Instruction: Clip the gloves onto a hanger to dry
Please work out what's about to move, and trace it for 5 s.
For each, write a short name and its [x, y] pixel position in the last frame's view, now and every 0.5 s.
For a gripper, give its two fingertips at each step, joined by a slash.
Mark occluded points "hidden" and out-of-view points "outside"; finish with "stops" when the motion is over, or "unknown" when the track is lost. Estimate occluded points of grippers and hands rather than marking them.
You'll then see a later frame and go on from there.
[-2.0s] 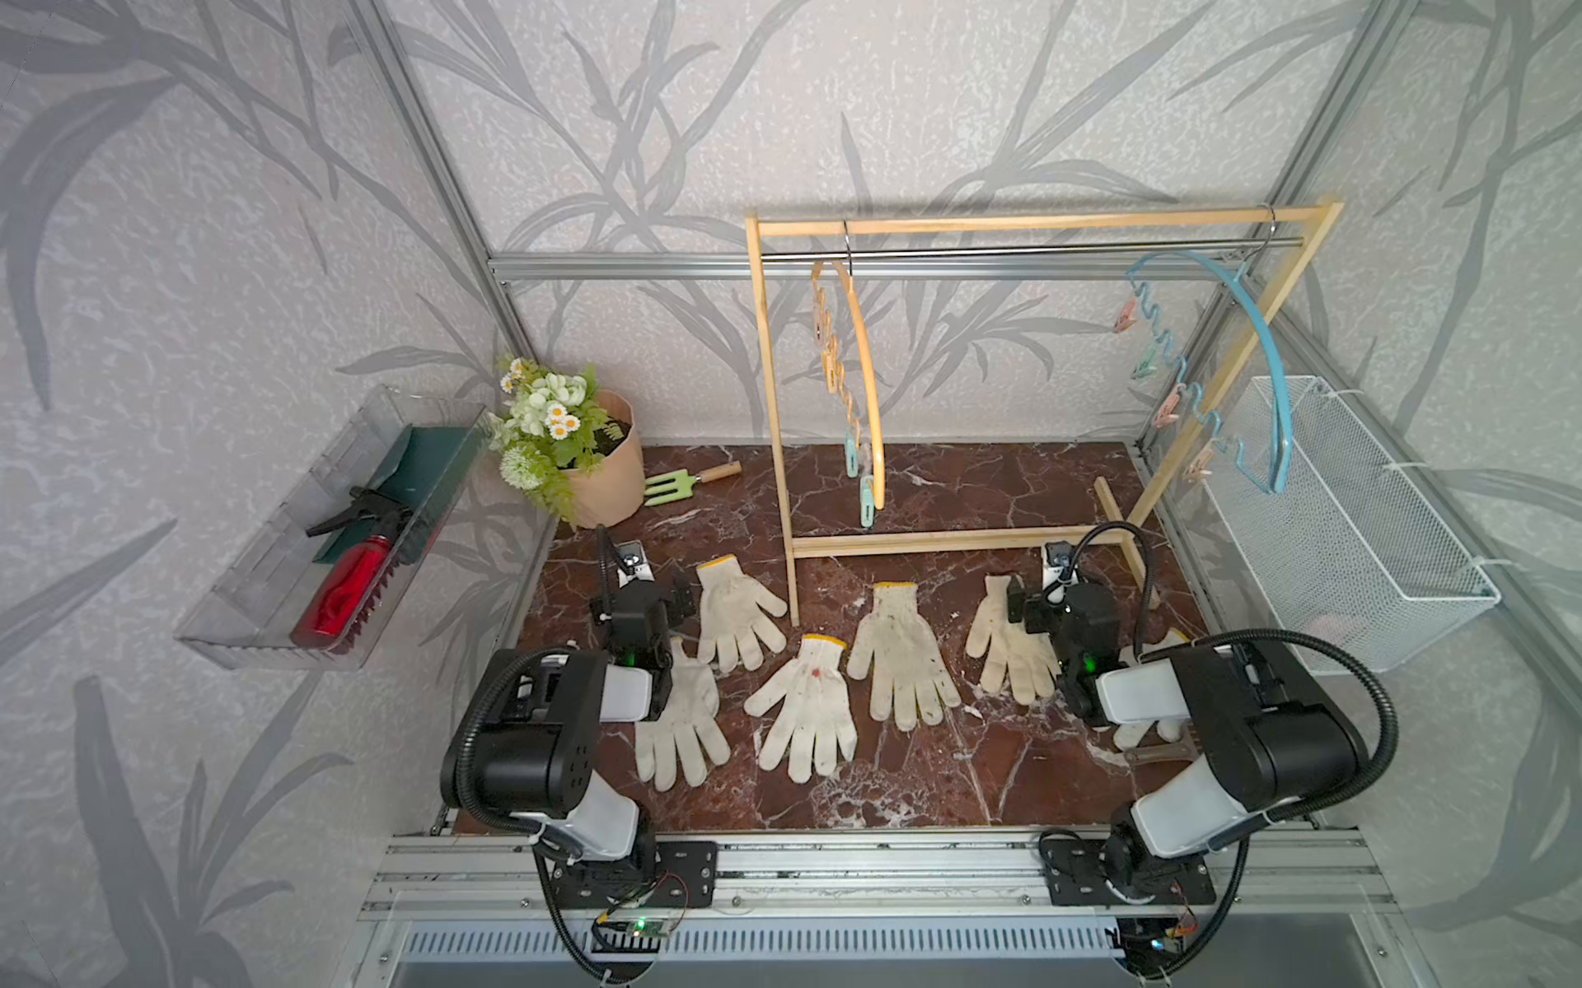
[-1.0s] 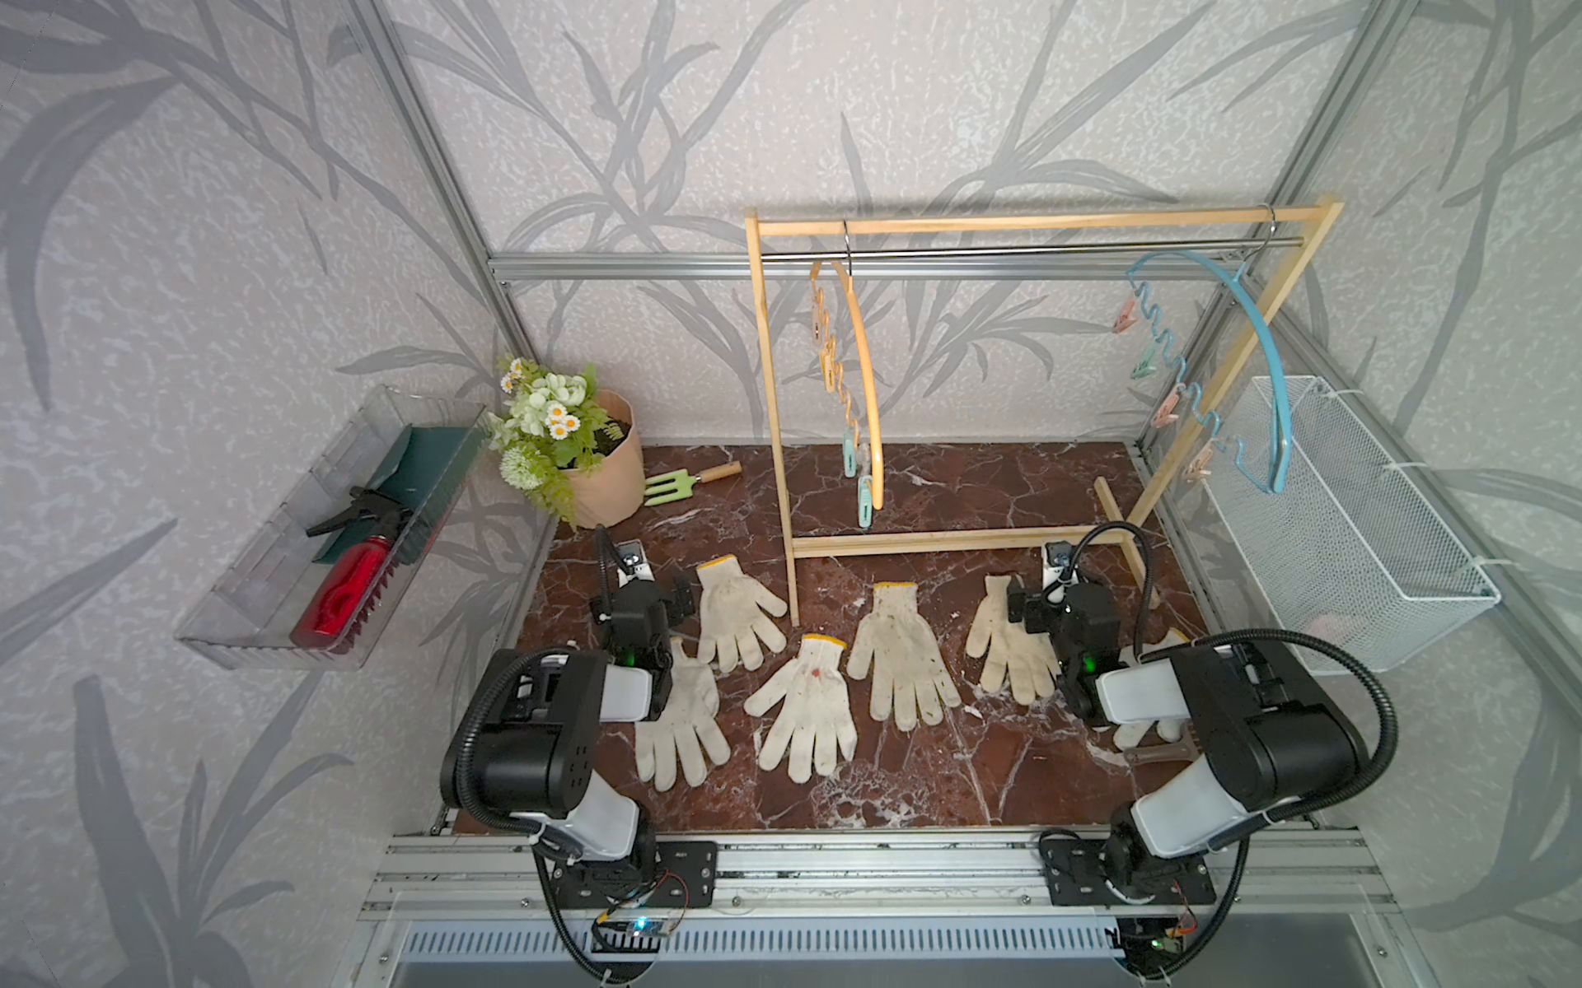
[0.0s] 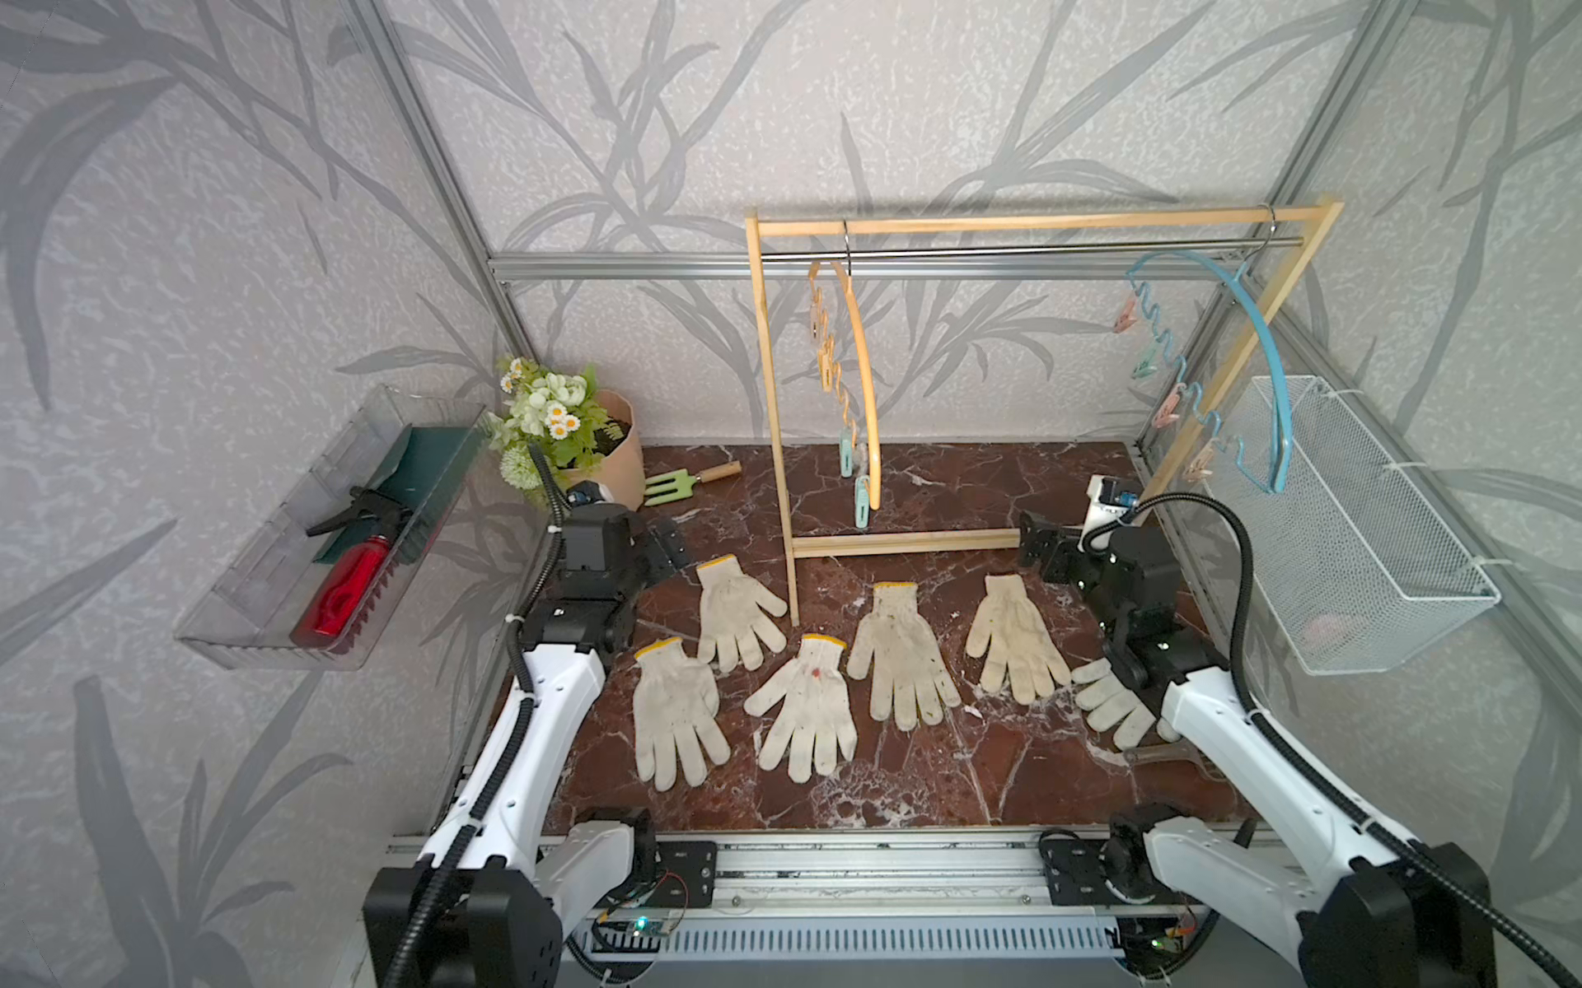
robot's left gripper: [617, 558]/[675, 529] [692, 584]/[741, 563] [765, 459]/[815, 450] [831, 413]/[891, 415] [815, 419]/[843, 423] [782, 412]/[792, 415] [780, 412]/[789, 415] [781, 403]/[789, 407] stops
robot's right gripper: [1024, 516]/[1087, 523] [968, 546]/[1027, 541] [947, 532]/[1008, 523] [943, 527]/[1005, 517] [940, 529]/[1002, 517] [933, 507]/[997, 489] [910, 461]/[972, 438] [924, 401]/[972, 390] [919, 369]/[956, 367] [914, 336]/[943, 336] [910, 331]/[931, 332]

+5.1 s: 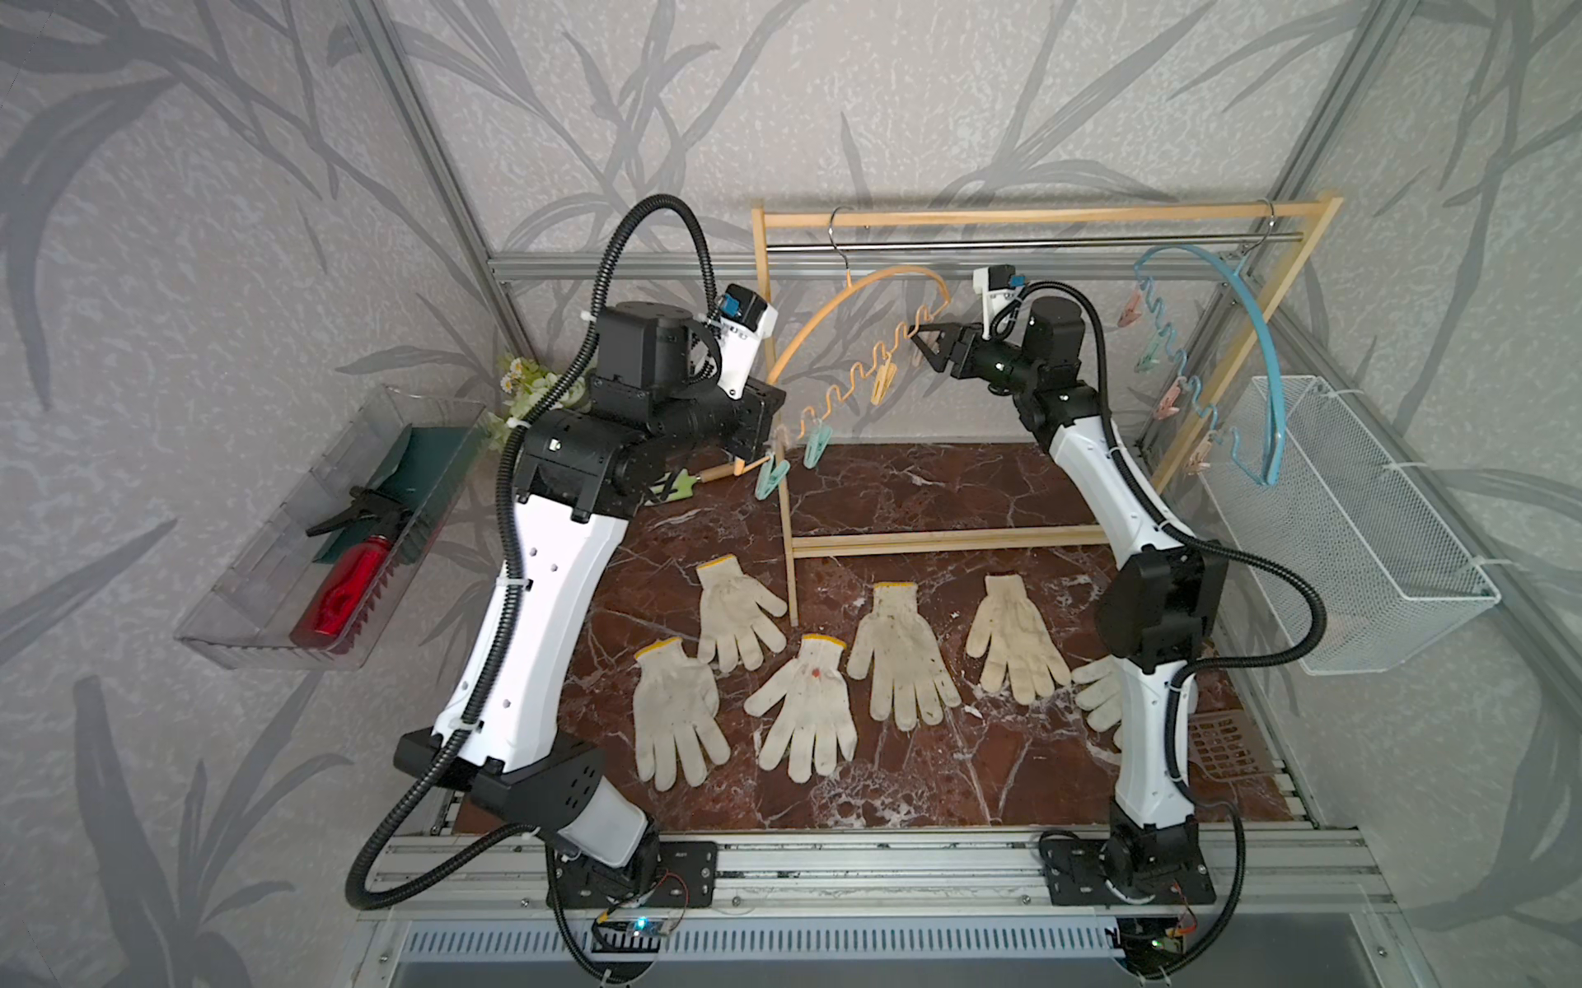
white glove with yellow cuff: [734, 613] [734, 613] [734, 613] [734, 613] [734, 613] [734, 613] [734, 613] [741, 614] [782, 605] [838, 583] [868, 573]
robot's left gripper: [779, 395]/[786, 399] [779, 395]/[786, 399] [768, 403]/[793, 415] [689, 471]/[738, 479] [646, 551]/[687, 542] [690, 586]/[717, 577] [707, 592]/[734, 583] [717, 600]/[720, 599] [780, 572]/[783, 572] [830, 561]/[832, 561] [867, 551]/[869, 552]

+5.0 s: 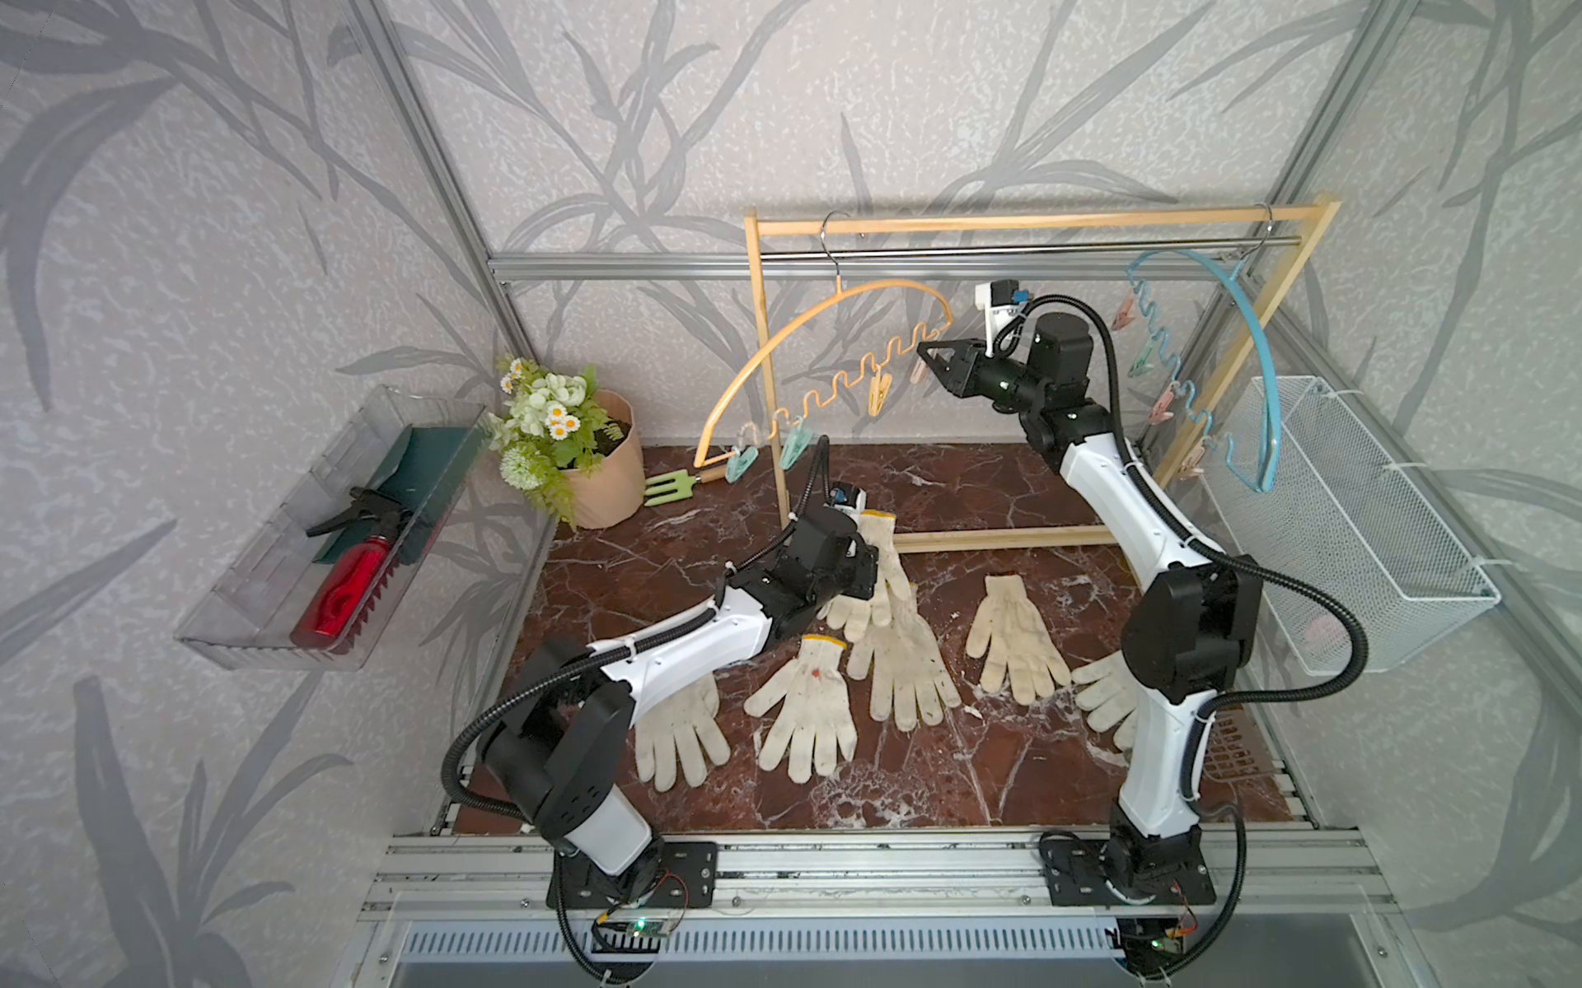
white glove with yellow cuff: [868, 573] [897, 558] [892, 479] [895, 463] [897, 447] [897, 444] [897, 452] [897, 442] stops
robot's left gripper: [867, 551]/[869, 552] [893, 538]/[895, 539] [888, 459]/[890, 460] [892, 425]/[895, 426] [892, 424]/[894, 425] [894, 418]/[896, 419] [892, 428]/[895, 429] [891, 419]/[893, 420] [896, 397]/[898, 398] [895, 401]/[898, 402] [887, 417]/[902, 423]

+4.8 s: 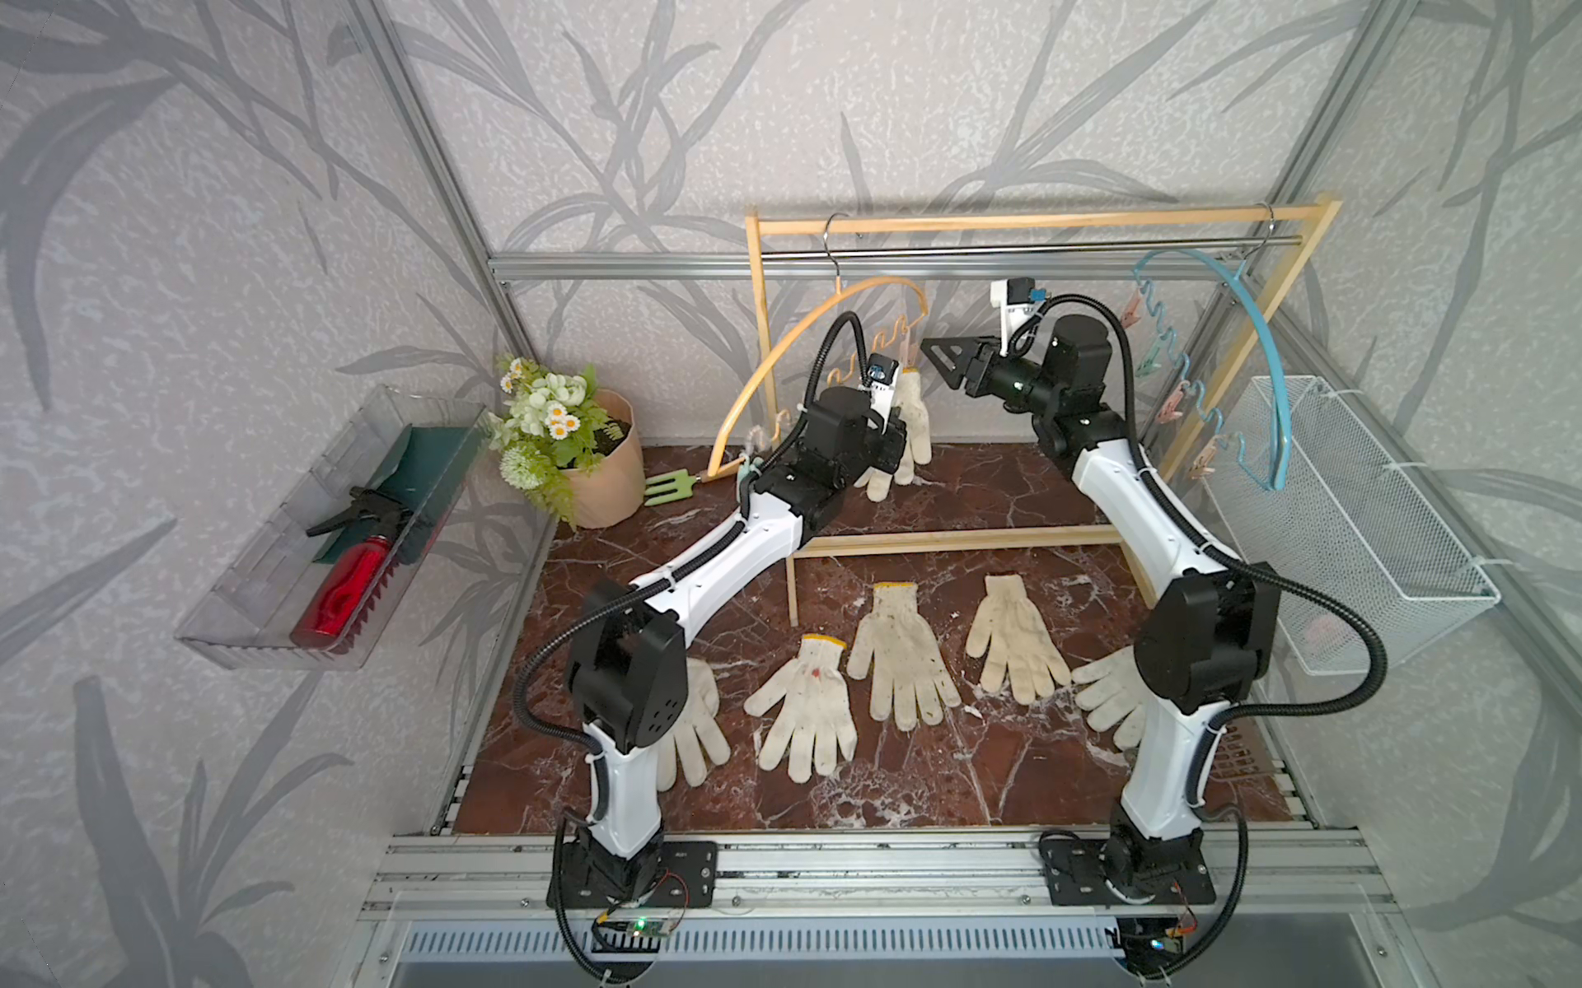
white glove with yellow cuff: [900, 435] [885, 445] [858, 440] [853, 434] [871, 407] [868, 403] [866, 403] [863, 403] [882, 405] stops
robot's left gripper: [892, 409]/[900, 412] [877, 419]/[897, 427] [861, 420]/[900, 436] [831, 422]/[869, 435] [807, 432]/[845, 444] [792, 430]/[828, 441] [787, 428]/[822, 438] [786, 429]/[821, 440] [786, 430]/[821, 440] [785, 431]/[820, 441] [781, 447]/[815, 458]
robot's right gripper: [922, 344]/[939, 343] [897, 353]/[913, 351] [883, 360]/[898, 356] [864, 366]/[880, 361] [847, 371]/[863, 365] [834, 369]/[851, 364] stops

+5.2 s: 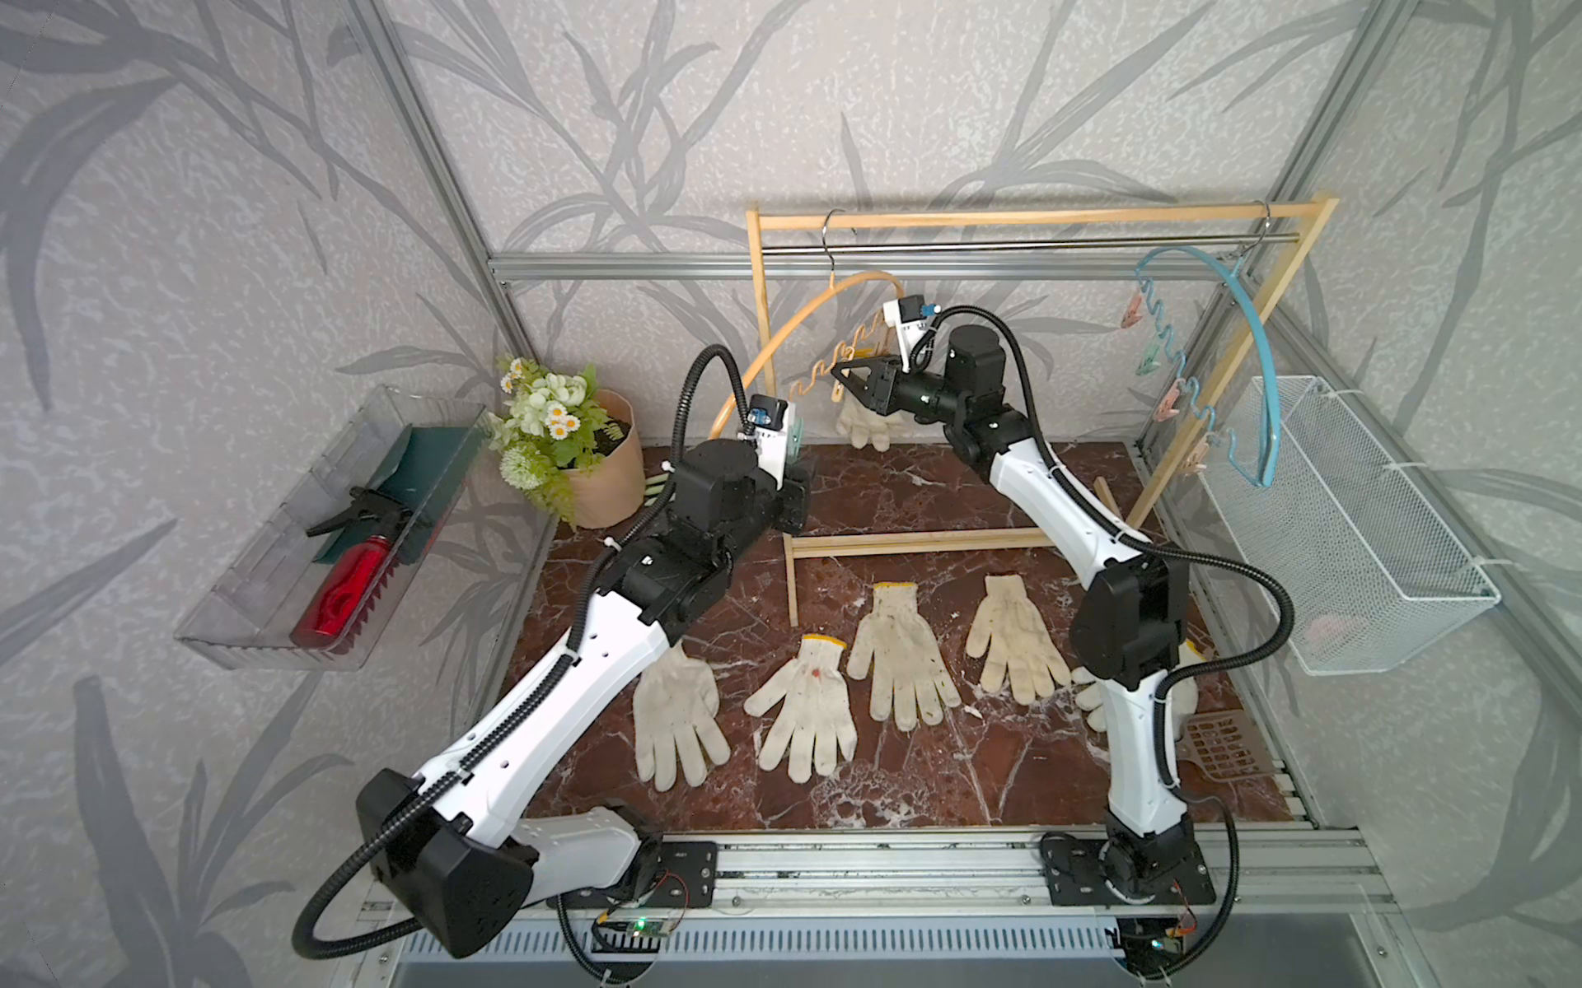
white glove with yellow cuff and red mark: [806, 706] [806, 706] [808, 706] [819, 698] [833, 644] [839, 556] [833, 486] [833, 471] [835, 470] stops
robot's left gripper: [780, 455]/[814, 464] [782, 591]/[807, 597] [800, 666]/[822, 672] [812, 684]/[814, 684] [829, 630]/[831, 631] [828, 544]/[830, 545] [823, 483]/[826, 483] [824, 467]/[826, 467] [825, 465]/[827, 466] [825, 466]/[827, 467] [829, 453]/[831, 454]

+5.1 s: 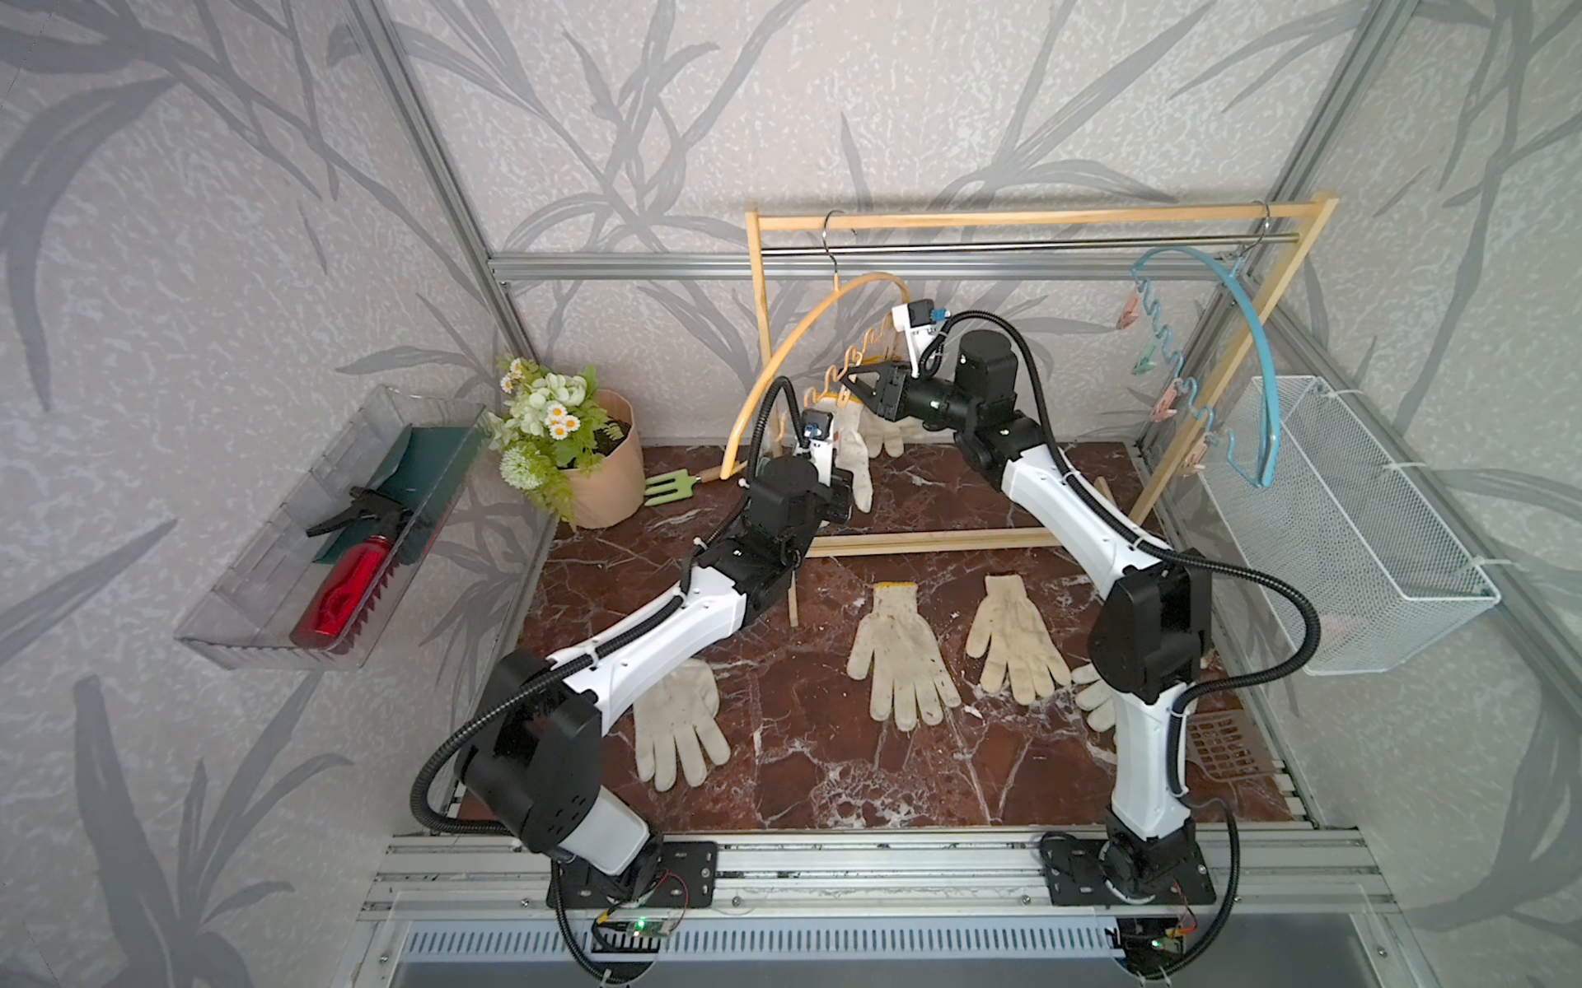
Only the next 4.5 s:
white glove with yellow cuff: [885, 405] [866, 407] [852, 411] stops
robot's left gripper: [829, 452]/[831, 452] [826, 454]/[836, 457] [804, 469]/[833, 477] [770, 489]/[807, 498] [751, 508]/[789, 518] [738, 511]/[778, 521] [738, 511]/[777, 521] [738, 511]/[777, 521] [737, 511]/[777, 521] [693, 567]/[733, 568]
robot's right gripper: [838, 374]/[845, 373] [834, 375]/[846, 373] [830, 375]/[843, 373] [821, 383]/[835, 380] [831, 392]/[849, 383] [782, 432]/[802, 416] [768, 437]/[787, 423] stops

